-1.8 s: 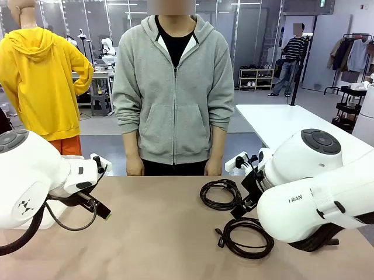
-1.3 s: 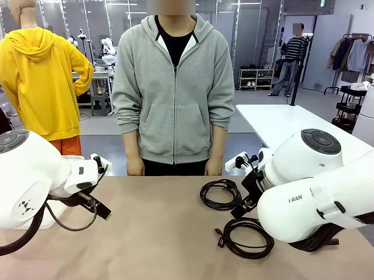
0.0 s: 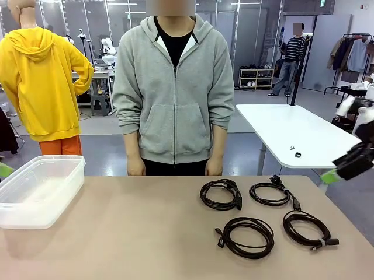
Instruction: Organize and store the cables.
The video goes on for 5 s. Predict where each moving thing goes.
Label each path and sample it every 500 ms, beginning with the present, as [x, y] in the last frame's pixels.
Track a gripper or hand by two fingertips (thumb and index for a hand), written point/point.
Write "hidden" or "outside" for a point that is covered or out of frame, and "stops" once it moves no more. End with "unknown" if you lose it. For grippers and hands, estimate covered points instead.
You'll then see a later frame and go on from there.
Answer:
thick black power cable: [221, 195] [221, 195] [221, 195] [221, 195] [221, 195] [216, 174] [220, 151] [229, 134] [238, 117] [252, 121] [263, 122]
hand on the left: [144, 177]/[140, 183] [146, 177]/[142, 183] [151, 177]/[147, 183] [156, 175]/[152, 181] [160, 174]/[156, 177] [167, 170]/[164, 175] [190, 154]/[189, 161] [221, 132]/[222, 138] [252, 109]/[255, 116] [273, 122]/[276, 128] [291, 140]/[294, 146]
hand on the right: [206, 175]/[211, 182] [207, 175]/[212, 180] [217, 170]/[220, 175] [230, 175]/[236, 181] [229, 191]/[242, 195] [225, 173]/[235, 176] [228, 149]/[237, 153] [238, 128]/[245, 134] [248, 107]/[254, 115] [252, 107]/[258, 113] [259, 109]/[264, 114]
robot's left gripper: [9, 175]/[1, 163] outside outside stops
robot's right gripper: [336, 166]/[326, 180] [358, 170]/[349, 182] [355, 170]/[346, 182] [356, 170]/[346, 182] [356, 170]/[346, 182] [356, 170]/[346, 182] [344, 166]/[328, 172] [316, 172]/[297, 175] [313, 171]/[293, 174] [308, 177]/[288, 178] [300, 186]/[279, 186]

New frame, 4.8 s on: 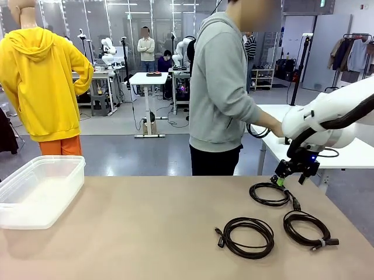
black power cable with white tie: [273, 194] [273, 194] [273, 194] [273, 194] [272, 191] [272, 187] [273, 183] [274, 180] [238, 185] [201, 190] [171, 196]
thick black power cable: [258, 124] [271, 119] [275, 114] [263, 120] [261, 122] [265, 120] [267, 117] [269, 115] hidden hidden hidden
hand on the left: [290, 134]/[293, 142] [293, 148]/[297, 153] [275, 101]/[279, 105] [265, 105]/[268, 110] [262, 105]/[265, 112] [263, 107]/[266, 114] [264, 111]/[267, 118] [265, 115]/[269, 121] [264, 111]/[267, 117] [262, 108]/[265, 113] [260, 104]/[264, 110]
hand on the right: [252, 111]/[259, 116] [270, 106]/[271, 111] [273, 99]/[278, 104] [264, 103]/[267, 109] [262, 104]/[264, 110] [264, 103]/[265, 109] [265, 102]/[266, 109] [266, 100]/[266, 108] [264, 101]/[266, 108] [263, 101]/[266, 107] [261, 100]/[266, 107]
robot's right gripper: [300, 184]/[280, 185] [299, 190]/[279, 189] [292, 196]/[279, 196] [289, 193]/[282, 193] [286, 190]/[282, 190] [291, 174]/[286, 174] [291, 176]/[287, 176] [290, 173]/[286, 173] [260, 163]/[256, 163] [214, 174]/[209, 174] [188, 187]/[184, 187]

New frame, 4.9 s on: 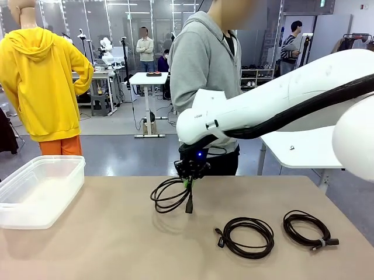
black power cable with white tie: [172, 194] [167, 204] [168, 208] stops
hand on the left: [261, 105]/[264, 110] [260, 102]/[264, 107] [260, 96]/[265, 101] [262, 95]/[266, 101] [262, 97]/[266, 103] [263, 96]/[267, 102] [265, 95]/[268, 100] [266, 93]/[269, 98] [270, 99]/[272, 105] stops
hand on the right: [262, 101]/[266, 107] [260, 98]/[265, 104] [261, 95]/[266, 101] [262, 94]/[267, 100] [262, 94]/[267, 101] [263, 94]/[268, 100] [264, 93]/[269, 99] [265, 92]/[269, 98] [269, 93]/[274, 98] [271, 97]/[275, 102] [271, 98]/[275, 105]
robot's left gripper: outside outside outside outside outside outside outside outside outside [68, 166]/[54, 158] [115, 167]/[96, 161]
robot's right gripper: [192, 185]/[187, 184] [185, 198]/[181, 198] [195, 199]/[174, 198] [200, 184]/[180, 184] [235, 154]/[219, 158] [283, 149]/[263, 151] [322, 159]/[302, 162] [325, 156]/[309, 165] [327, 156]/[310, 165] [327, 155]/[311, 163] [367, 154]/[359, 163]

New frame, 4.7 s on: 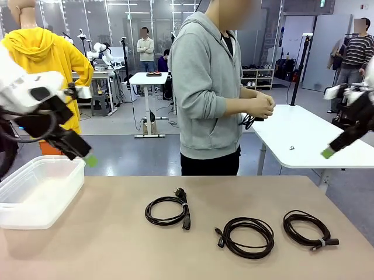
thick black power cable: [251, 118] [253, 116] [253, 114] [252, 114] [254, 119] [252, 131] [257, 148] [267, 167] [268, 177] [269, 186] [269, 191]
hand on the left: [270, 101]/[273, 108] [268, 99]/[272, 105] [268, 98]/[272, 103] [267, 103]/[270, 109] [259, 116]/[262, 123] [252, 127]/[256, 135] [215, 143]/[216, 150] [163, 163]/[160, 170] [163, 167]/[159, 174] [162, 172]/[158, 178] [167, 170]/[162, 177]
hand on the right: [271, 99]/[275, 105] [271, 98]/[275, 104] [271, 98]/[275, 104] [267, 102]/[272, 108] [259, 114]/[265, 120] [250, 125]/[258, 130] [252, 141]/[262, 144] [263, 157]/[275, 159] [270, 161]/[281, 166] [278, 165]/[286, 173] [280, 172]/[289, 182]
robot's left gripper: [92, 164]/[75, 157] [131, 169]/[111, 164] [172, 181]/[148, 176] [179, 180]/[155, 175] [181, 183]/[156, 178] [199, 190]/[173, 189] [200, 198]/[175, 200] [197, 200]/[173, 203] [196, 202]/[173, 206] [191, 203]/[177, 205] [189, 205]/[179, 206]
robot's right gripper: [338, 148]/[323, 156] [371, 161]/[368, 172] [372, 164]/[371, 178] stops

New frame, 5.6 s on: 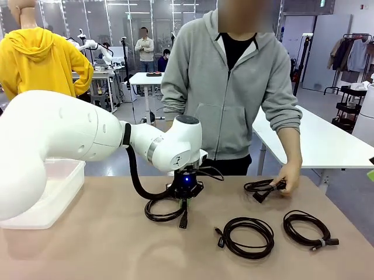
black power cable with white tie: [167, 208] [163, 182] [161, 179] [146, 172] [89, 163] [43, 166] [24, 176] [33, 187] [41, 197] stops
thick black power cable: [266, 190] [272, 193] [272, 193] stops
coiled black USB cable: [246, 238] [246, 238] [246, 238] [246, 238] [246, 238] [246, 238] [246, 238] [246, 238] [246, 238] [234, 228] [209, 197]
hand on the left: [181, 159]/[176, 166] [188, 150]/[184, 157] [189, 152]/[185, 159] [186, 157]/[182, 162] [187, 168]/[182, 171] [186, 175]/[182, 180] [185, 181]/[182, 188] [193, 199]/[198, 206] [202, 217]/[213, 224] [210, 216]/[220, 223] [212, 184]/[211, 191]
hand on the right: [272, 184]/[285, 192] [274, 193]/[283, 206] [250, 185]/[263, 201] [246, 188]/[263, 200] [245, 173]/[250, 180] [241, 158]/[240, 164] [239, 153]/[238, 159] [238, 152]/[238, 158] [238, 152]/[238, 158] [232, 152]/[232, 158] [236, 159]/[237, 166]
robot's left gripper: [186, 203]/[183, 203] [183, 170]/[178, 170] [183, 170]/[178, 170] [174, 168]/[169, 167] [110, 153]/[105, 151] [55, 156]/[49, 155] [50, 167]/[44, 166] [58, 173]/[42, 172] [60, 171]/[37, 170] [61, 167]/[34, 166] [61, 168]/[34, 167]

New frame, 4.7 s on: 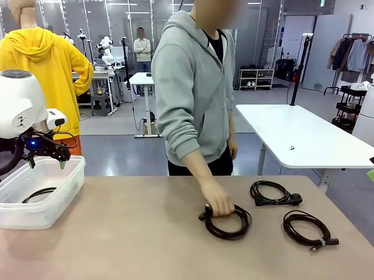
coiled black USB cable: [226, 222] [197, 181] [223, 137] [246, 123] [239, 109] [243, 116] [246, 116] [248, 116] [246, 114] [247, 113] [249, 117]
hand on the left: [210, 208]/[217, 216] [213, 169]/[207, 174] [221, 128]/[217, 134] [245, 120]/[241, 125] [258, 99]/[256, 110] [257, 114]/[248, 119] [254, 113]/[252, 121] [257, 113]/[255, 120] [259, 111]/[256, 118] [260, 115]/[255, 121] [261, 120]/[258, 125]
hand on the right: [231, 153]/[231, 160] [240, 163]/[240, 171] [229, 124]/[235, 134] [243, 116]/[247, 124] [251, 103]/[253, 111] [255, 113]/[252, 121] [256, 115]/[254, 122] [261, 114]/[261, 120] [261, 111]/[261, 116] [260, 112]/[260, 119] [259, 117]/[259, 124]
robot's left gripper: [61, 168]/[34, 167] [61, 168]/[34, 167] [61, 168]/[34, 167] [68, 139]/[42, 137] [48, 162]/[30, 155] [34, 168]/[20, 156] stops
robot's right gripper: [372, 164]/[370, 177] [372, 164]/[370, 177] [372, 164]/[370, 177] [372, 164]/[370, 177] [372, 164]/[370, 177] [367, 163]/[368, 177] [315, 165]/[327, 180] [295, 177]/[303, 190] [296, 173]/[304, 187] [283, 183]/[291, 196] [279, 186]/[286, 200]

